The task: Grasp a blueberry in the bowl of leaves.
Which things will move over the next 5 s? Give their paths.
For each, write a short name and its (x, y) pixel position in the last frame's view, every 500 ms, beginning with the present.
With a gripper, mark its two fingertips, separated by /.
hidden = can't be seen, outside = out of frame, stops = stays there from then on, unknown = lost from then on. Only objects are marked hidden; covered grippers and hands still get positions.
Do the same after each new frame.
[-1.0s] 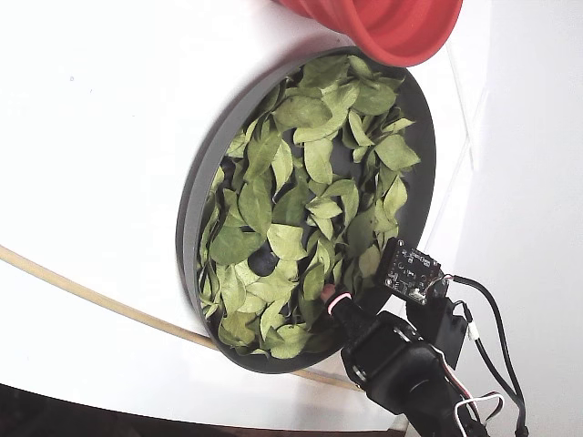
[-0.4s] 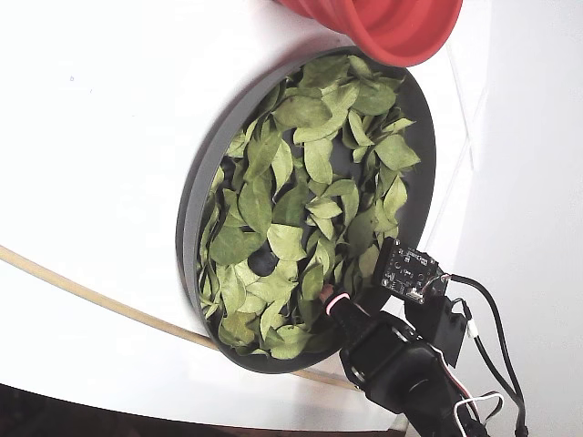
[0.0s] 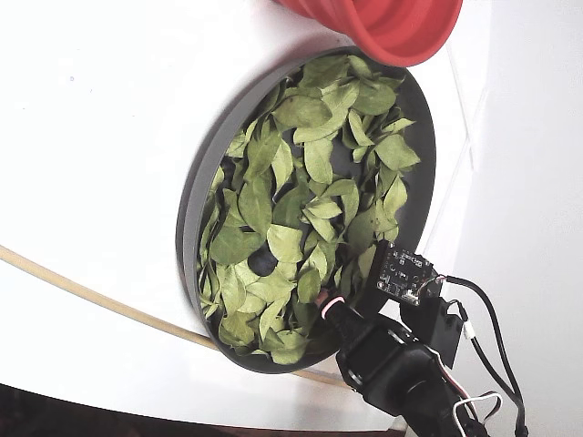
broad dark green leaf: (235, 245) (235, 245) (235, 245) (235, 245) (235, 245) (235, 245) (235, 245) (235, 245) (235, 244) (235, 238) (236, 232)
small green leaf: (309, 285) (306, 285) (307, 281) (312, 276) (310, 268) (307, 261) stops
gripper: (339, 309)/(330, 301) (334, 310)/(325, 302) (343, 302)/(334, 294) (353, 293)/(344, 285) (358, 287)/(349, 279) (351, 284)/(342, 276) (334, 275)/(325, 267) (305, 279)/(295, 271) (285, 283)/(273, 275) (268, 285)/(255, 277) (275, 271)/(262, 263)

